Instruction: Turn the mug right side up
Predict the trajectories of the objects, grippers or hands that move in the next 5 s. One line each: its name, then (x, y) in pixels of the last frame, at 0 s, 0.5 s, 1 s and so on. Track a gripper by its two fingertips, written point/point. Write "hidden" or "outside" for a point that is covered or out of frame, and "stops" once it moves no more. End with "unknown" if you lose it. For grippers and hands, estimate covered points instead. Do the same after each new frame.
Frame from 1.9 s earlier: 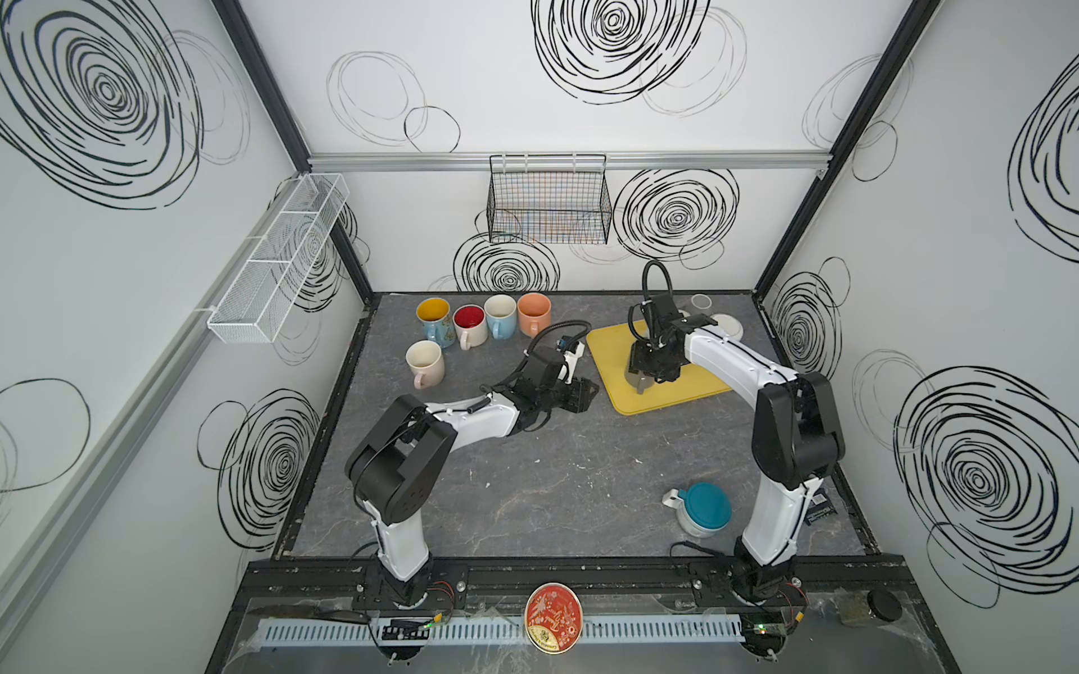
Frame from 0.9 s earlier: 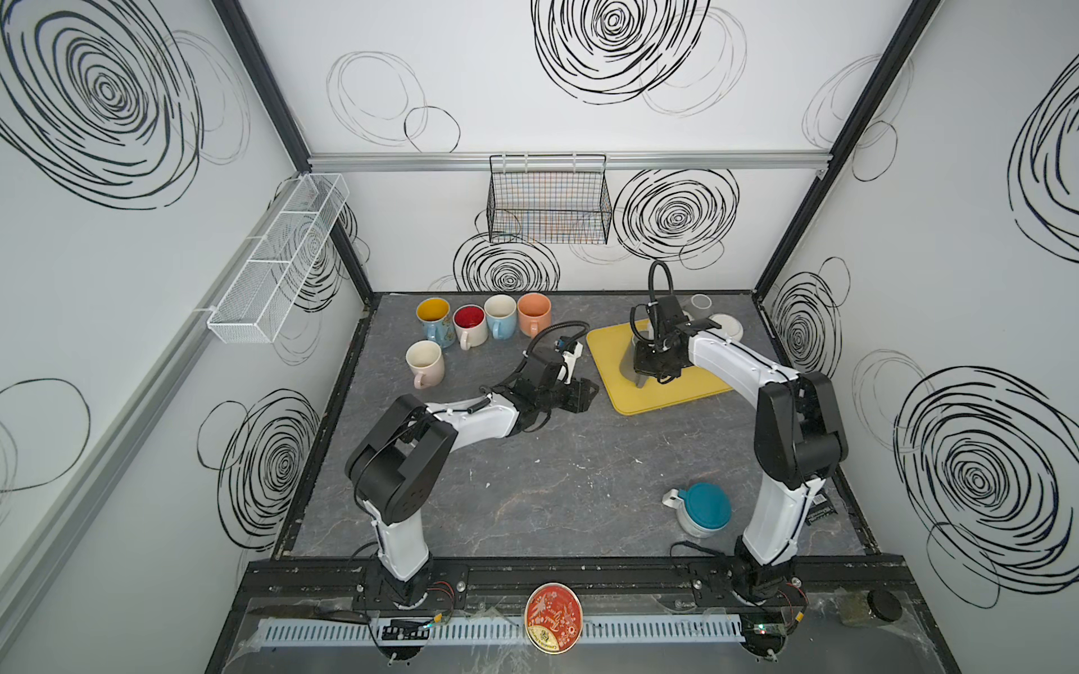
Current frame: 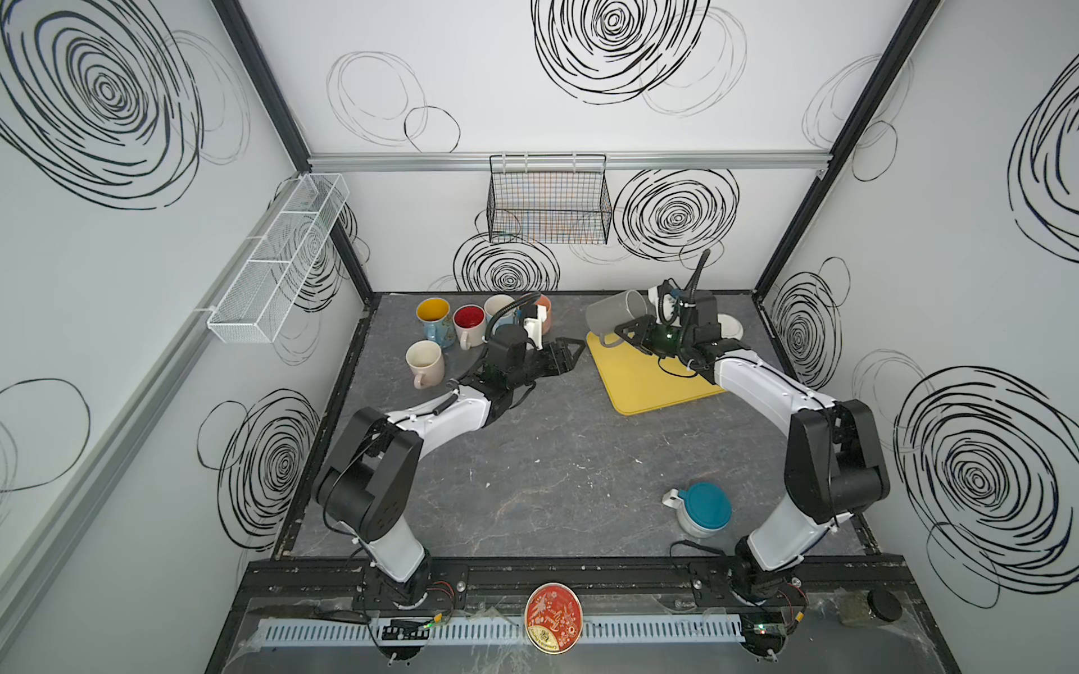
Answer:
grey mug: (614, 313) (587, 302) (570, 293) (565, 290) (565, 290) (553, 318) (550, 372) (531, 372) (494, 369) (463, 364) (461, 357)
robot's left gripper: (566, 348)/(584, 345) (553, 334)/(565, 325) (563, 323)/(566, 316) (566, 316)/(566, 313) (563, 316)/(563, 314) (550, 342)/(551, 339) (544, 389)/(547, 386) (521, 387)/(526, 387) (478, 384)/(484, 384) (457, 379)/(463, 379) (446, 370)/(462, 370)
robot's right gripper: (616, 328)/(618, 330) (592, 318)/(594, 319) (577, 313)/(578, 314) (574, 308)/(575, 308) (570, 304)/(574, 306) (577, 317)/(586, 322) (596, 319)/(607, 326) stops

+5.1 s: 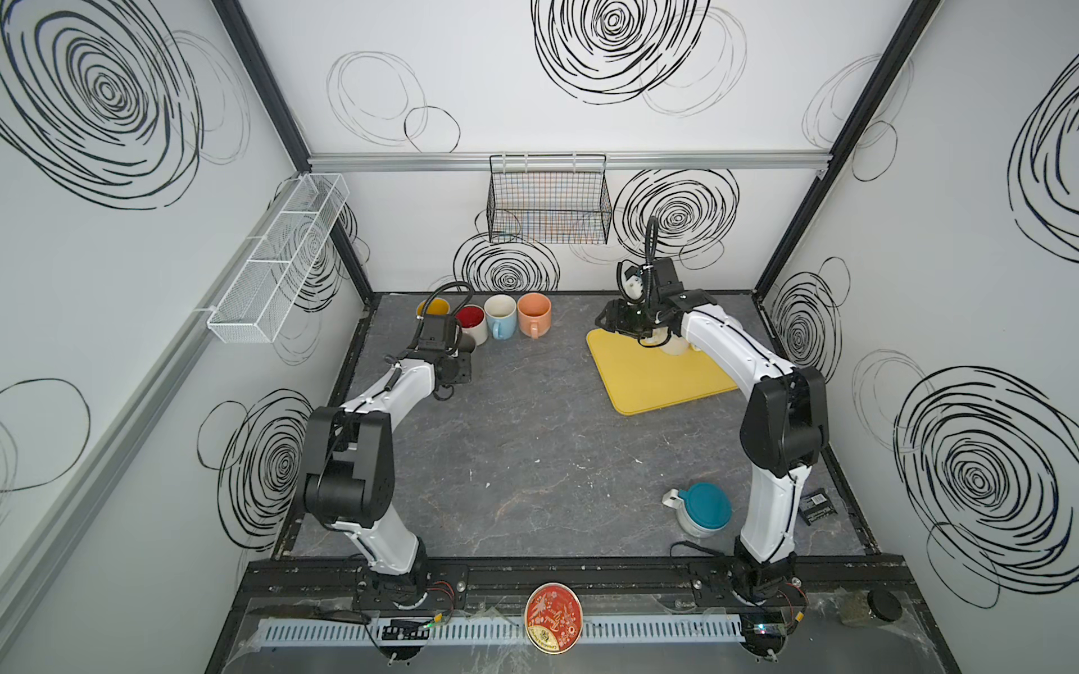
cream mug: (671, 334) (671, 334) (671, 334) (669, 336) (660, 346) (646, 362) (634, 377) stops
robot's left gripper: (445, 369)/(463, 369) (435, 347)/(459, 347) (491, 355)/(514, 358) (511, 363)/(533, 367) (513, 365)/(535, 368) (528, 374)/(550, 378) (550, 380)/(571, 385) (565, 386)/(585, 389) (556, 392)/(577, 395) stops
robot's right gripper: (596, 319)/(613, 323) (647, 314)/(668, 320) (670, 297)/(692, 302) (668, 302)/(691, 306) (661, 307)/(681, 310) (628, 335)/(650, 334) (629, 342)/(655, 343) (619, 378)/(645, 381) (628, 385)/(646, 386) (638, 384)/(651, 385) (641, 384)/(652, 384)

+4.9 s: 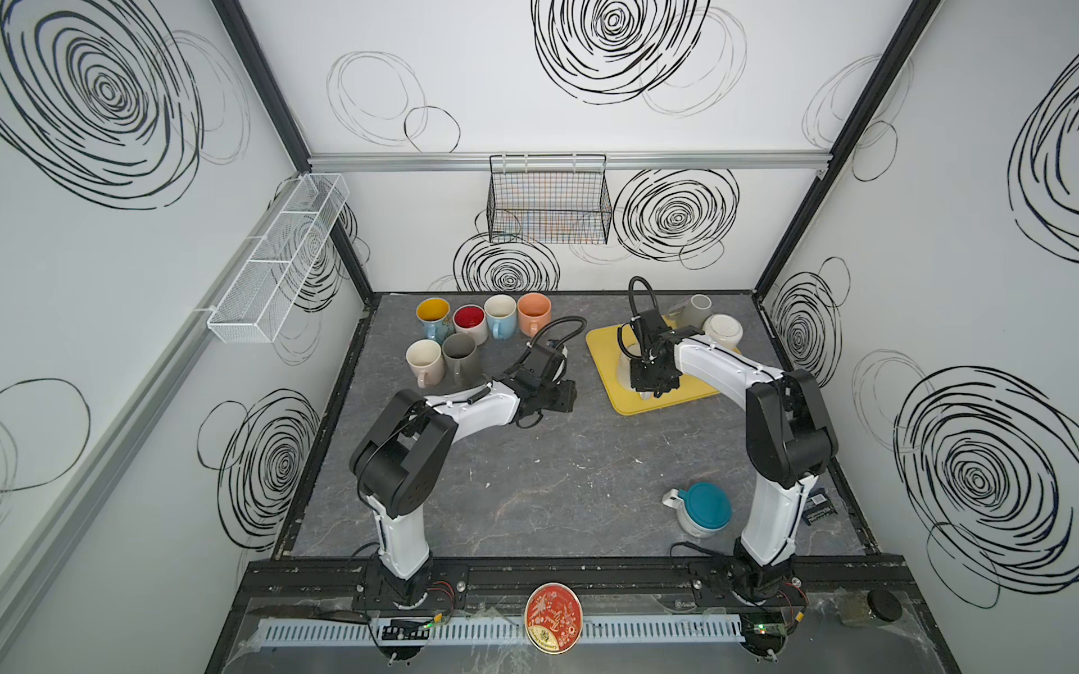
cream mug: (634, 369) (635, 368) (637, 366) (634, 364) (628, 364) (631, 362) (635, 359) (639, 363) (641, 351) (634, 327) (606, 312)
robot's left gripper: (556, 392)/(576, 395) (555, 392)/(575, 395) (554, 386)/(575, 388) (580, 374)/(597, 369) (600, 388)/(612, 378) (595, 394)/(606, 385) (587, 395)/(599, 385) (585, 395)/(596, 385) (591, 387)/(602, 377) (602, 372)/(611, 361) (590, 352)/(596, 342)
robot's right gripper: (641, 383)/(652, 383) (643, 381)/(649, 381) (642, 378)/(647, 379) (641, 369)/(645, 372) (632, 376)/(636, 377) (634, 381)/(639, 381) (633, 382)/(648, 382) (638, 380)/(643, 380) (645, 373)/(650, 376) (629, 346)/(632, 348) (600, 333)/(602, 334)

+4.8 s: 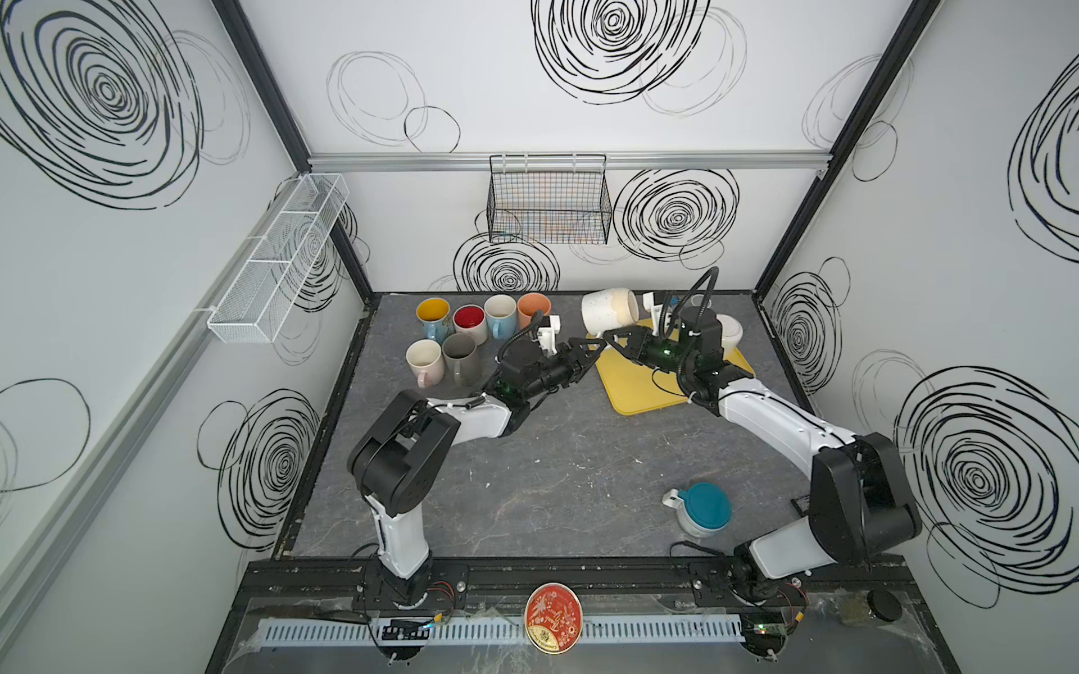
cream mug: (610, 312) (600, 312) (588, 302) (580, 325) (569, 344) (549, 346) (529, 349) (513, 351) (503, 352) stops
robot's left gripper: (599, 353)/(606, 343) (587, 351)/(592, 342) (590, 333)/(591, 330) (583, 336)/(584, 332) (572, 378)/(574, 374) (553, 392)/(558, 389) (522, 370)/(529, 369) (501, 376)/(508, 376) (496, 371)/(503, 372) (489, 365)/(499, 366) (484, 353)/(503, 355)
robot's right gripper: (606, 334)/(608, 335) (597, 335)/(599, 336) (586, 327)/(588, 328) (585, 325)/(592, 328) (596, 337)/(608, 344) (611, 340)/(626, 345) (623, 336)/(639, 341) (625, 336)/(642, 341) (640, 334)/(657, 340) (693, 324)/(715, 333) (720, 316)/(744, 327)

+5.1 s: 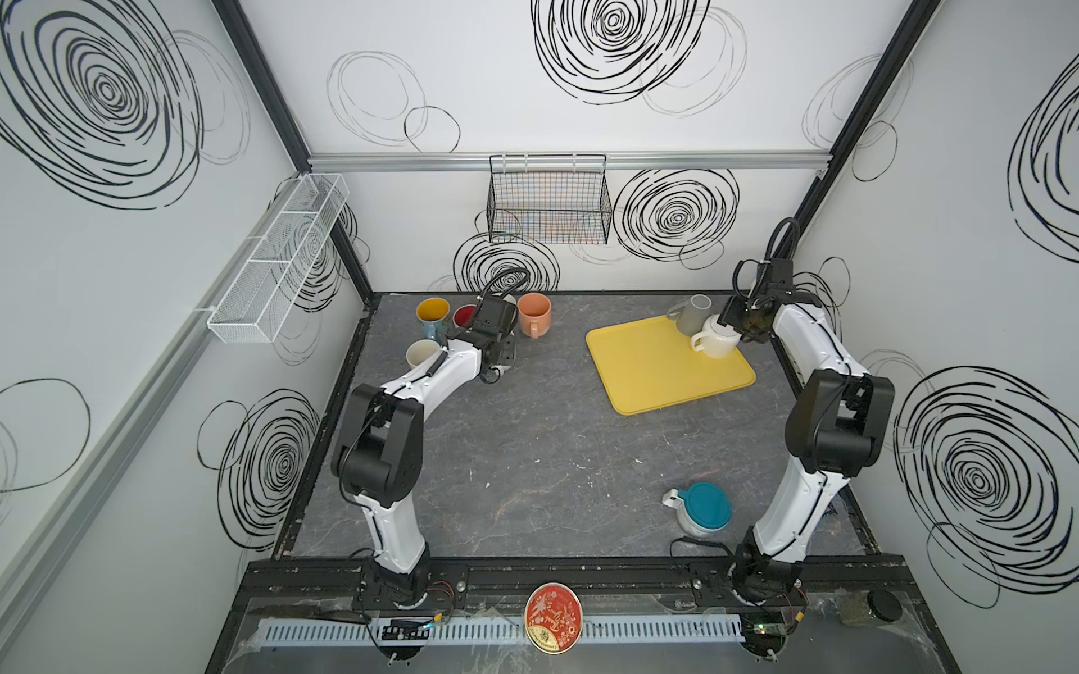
white mug: (718, 335) (717, 336) (705, 339) (664, 351) (632, 360) (631, 361) (632, 361) (636, 361) (639, 360) (644, 357) (649, 354)
robot's left gripper: (483, 348)/(503, 349) (503, 338)/(524, 340) (528, 349)/(548, 352) (538, 351)/(559, 354) (559, 364)/(577, 366) (582, 377)/(593, 378) (598, 368)/(609, 369) (632, 391)/(643, 392) (601, 397)/(613, 398) stops
robot's right gripper: (723, 315)/(747, 325) (729, 322)/(751, 332) (715, 328)/(735, 337) (671, 341)/(691, 345) (638, 351)/(658, 351) (644, 369)/(665, 375) (641, 366)/(662, 374) (639, 362)/(661, 369) (631, 367)/(653, 371) (645, 371)/(654, 372) (652, 370)/(657, 370)

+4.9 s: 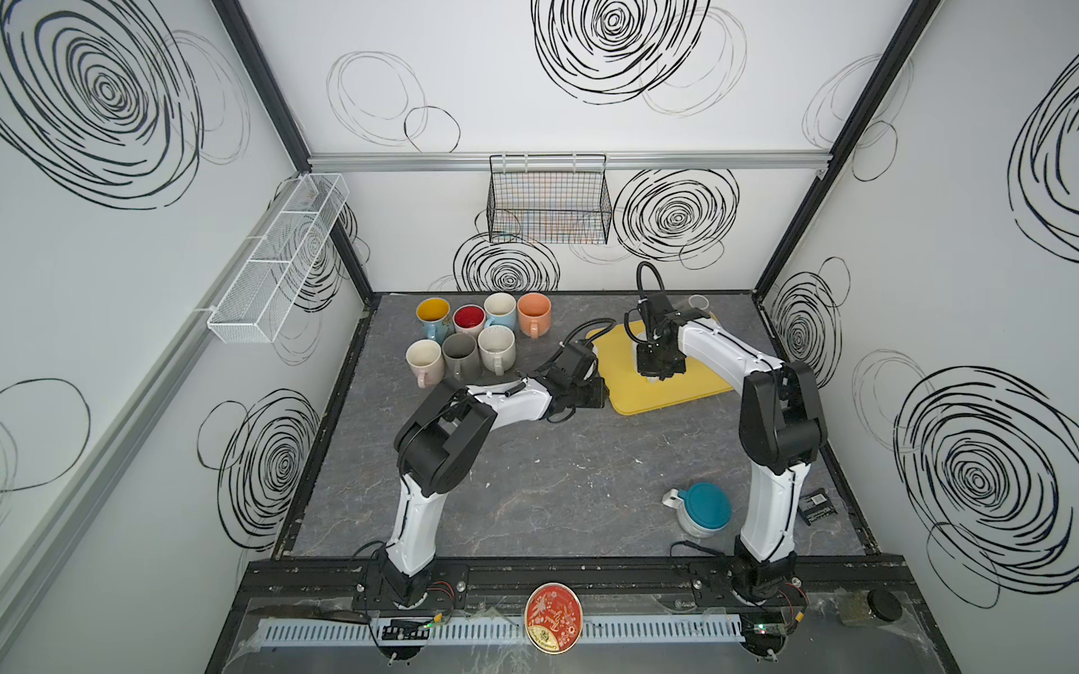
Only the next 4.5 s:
white mug: (651, 356) (644, 347) (624, 315) (595, 305) (583, 303) (580, 297) (577, 293) (574, 293) (580, 337) (577, 361)
robot's left gripper: (597, 393)/(609, 393) (588, 383)/(606, 382) (571, 354)/(589, 350) (561, 334)/(572, 326) (571, 330)/(577, 324) (577, 328)/(581, 321) (584, 320)/(585, 315) (580, 315)/(580, 312) (582, 356)/(584, 353) (578, 380)/(582, 377)
robot's right gripper: (651, 370)/(656, 370) (647, 365)/(651, 366) (627, 337)/(630, 338) (601, 328)/(603, 329) (593, 330)/(595, 331) (591, 324)/(593, 325) (587, 318)/(588, 319) (587, 313)/(588, 315) (609, 315)/(617, 323) (613, 330)/(623, 337)

